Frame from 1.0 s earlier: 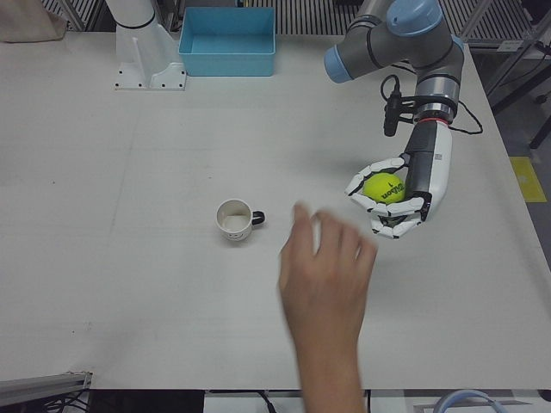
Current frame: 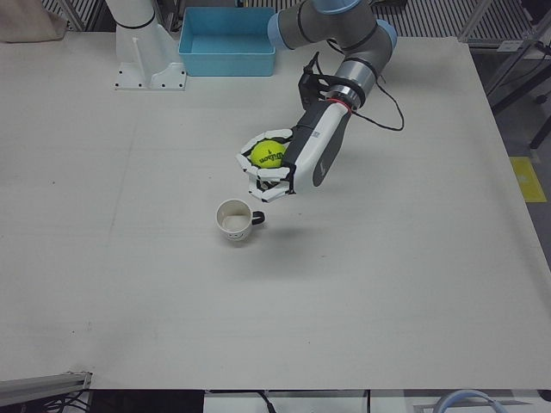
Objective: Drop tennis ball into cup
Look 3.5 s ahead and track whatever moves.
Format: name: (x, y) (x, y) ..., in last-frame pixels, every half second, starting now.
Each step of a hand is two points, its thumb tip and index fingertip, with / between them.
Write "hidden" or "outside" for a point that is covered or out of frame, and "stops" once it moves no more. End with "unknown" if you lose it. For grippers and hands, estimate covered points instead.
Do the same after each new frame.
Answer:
yellow tennis ball: (269, 157) (222, 169) (220, 175) (223, 186) (229, 203) (235, 219) stops
five-fingered robot hand: (242, 153)/(238, 157) (201, 163)/(194, 169) (201, 167)/(184, 192) (200, 168)/(183, 209) (200, 166)/(189, 219) (200, 163)/(196, 230) (294, 184)/(336, 265) (387, 205)/(474, 297)

